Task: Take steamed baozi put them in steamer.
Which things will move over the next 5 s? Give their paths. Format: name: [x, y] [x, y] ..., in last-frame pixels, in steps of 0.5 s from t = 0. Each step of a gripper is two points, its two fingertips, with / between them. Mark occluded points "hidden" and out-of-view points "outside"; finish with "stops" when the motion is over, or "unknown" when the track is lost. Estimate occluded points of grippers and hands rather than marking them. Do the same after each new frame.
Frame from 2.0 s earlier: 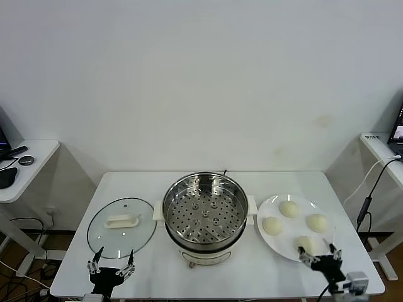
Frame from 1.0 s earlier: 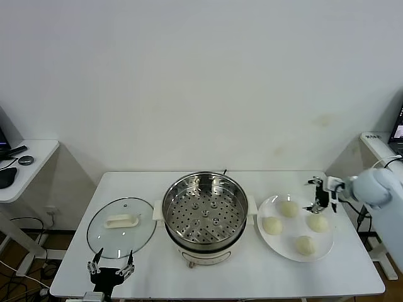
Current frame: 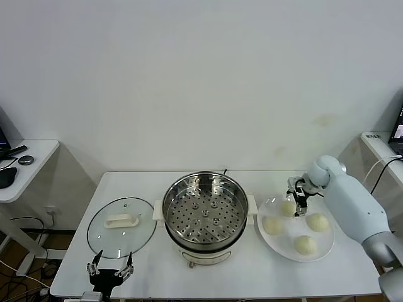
white baozi: [289, 209] [289, 209] [289, 207] [289, 198] [240, 170] [212, 172] [205, 187] [203, 193] stops
robot's right gripper: [286, 197]/[292, 216] [285, 200]/[291, 219] [287, 201]/[291, 216] [285, 191]/[288, 203] [232, 156]/[240, 167] [202, 171]/[216, 176] [196, 188]/[212, 191] [195, 192]/[212, 195] [193, 178]/[216, 186] [229, 144]/[243, 164] [277, 184]/[283, 206]

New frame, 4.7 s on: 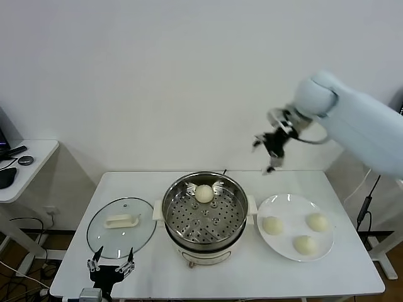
white baozi: [273, 226] [273, 226] [273, 226] [272, 226] [272, 225] [275, 221] [267, 195] [224, 178] [188, 190] [179, 204] [179, 211]
robot's left gripper: [103, 246]/[132, 248] [103, 251]/[131, 252] [104, 252]/[132, 254] [105, 252]/[133, 254] [105, 252]/[133, 254] [108, 250]/[135, 252] [108, 246]/[136, 248] [105, 241]/[134, 242] [104, 238]/[133, 238] stops
robot's right gripper: [255, 155]/[265, 177] [283, 198]/[289, 220] [278, 212]/[283, 234] [270, 214]/[274, 235] [269, 215]/[273, 236] [272, 219]/[274, 231] [271, 192]/[273, 205] [221, 167]/[225, 181] [182, 187]/[185, 200] [177, 202]/[180, 214] [176, 205]/[180, 221]

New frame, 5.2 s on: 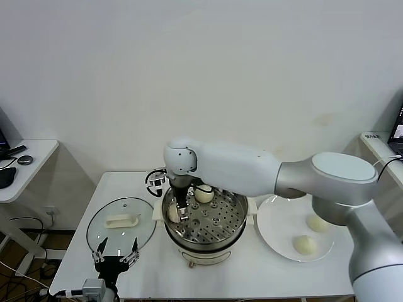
white baozi: [306, 245] [306, 245] [306, 245] [306, 245] [306, 245] [306, 245] [304, 238] [295, 212] [249, 174] [218, 188] [209, 206]
robot's left gripper: [107, 237]/[136, 237] [105, 235]/[133, 236] [105, 239]/[133, 241] [104, 245]/[133, 247] [105, 247]/[133, 248] [105, 246]/[133, 248] [107, 245]/[135, 247] [105, 241]/[133, 243] [100, 240]/[129, 240] stops
robot's right gripper: [177, 202]/[182, 223] [203, 170]/[208, 193] [278, 177]/[286, 201] [299, 217]/[310, 240] [302, 231]/[314, 254] [299, 234]/[310, 256] [302, 237]/[309, 253] [296, 213]/[302, 228] [245, 161]/[253, 176] [207, 184]/[224, 192] [199, 218]/[217, 219]

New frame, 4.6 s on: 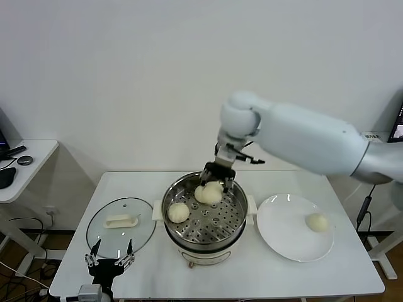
white baozi: [213, 193] [209, 209] [204, 226] [202, 231] stops
robot's right gripper: [203, 192]/[221, 198] [198, 223]/[216, 223] [195, 233]/[213, 231] [189, 231]/[212, 229] [191, 198]/[217, 206] [267, 161]/[277, 185] [312, 189]/[319, 211] [314, 206]/[321, 226] [313, 212]/[319, 231] [313, 213]/[319, 233] [314, 215]/[320, 233]

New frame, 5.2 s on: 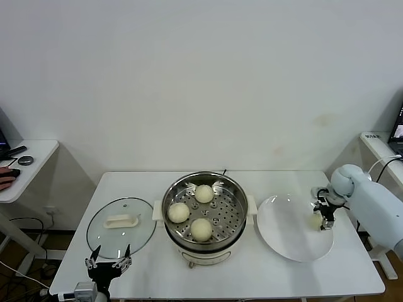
white baozi: [319, 221] [290, 202] [261, 183] [237, 188] [226, 201] [223, 205] stops
robot's left gripper: [100, 245]/[128, 244] [101, 242]/[129, 241] [102, 238]/[131, 237] [103, 234]/[133, 234] [103, 233]/[132, 233] [102, 233]/[132, 232] [102, 231]/[131, 231] [100, 226]/[130, 225] [97, 223]/[128, 222] [91, 220]/[122, 220] [93, 209]/[117, 219]
robot's right gripper: [314, 215]/[319, 231] [311, 205]/[314, 218] [266, 169]/[269, 181] [230, 183]/[233, 197] [224, 197]/[227, 210] [221, 199]/[224, 215] [223, 181]/[225, 204] [237, 142]/[231, 166] [283, 121]/[261, 135] [318, 168]/[294, 167] [334, 195]/[309, 191]

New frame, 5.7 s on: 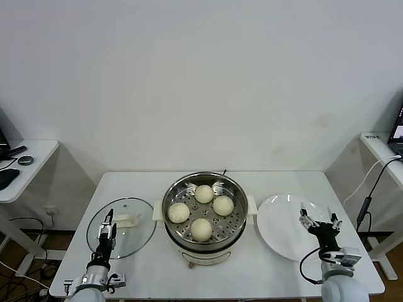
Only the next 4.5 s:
glass lid with cream handle: [122, 228] [122, 228] [122, 228] [122, 227] [120, 227] [116, 225] [109, 222] [107, 220] [142, 212] [177, 204]
robot's left gripper: [113, 210]/[117, 223] [113, 209]/[116, 223] [113, 202]/[116, 216] [114, 199]/[117, 212] [111, 196]/[116, 209] [110, 201]/[112, 206] [99, 198]/[100, 200] [87, 193]/[88, 195] [108, 180]/[110, 182] [161, 176]/[162, 178]
robot's right gripper: [331, 206]/[306, 202] [330, 211]/[305, 206] [330, 214]/[305, 208] [328, 216]/[304, 210] [327, 217]/[303, 211] [326, 217]/[302, 212] [323, 215]/[299, 210] [323, 215]/[299, 210] [323, 217]/[299, 211] [326, 219]/[302, 214]

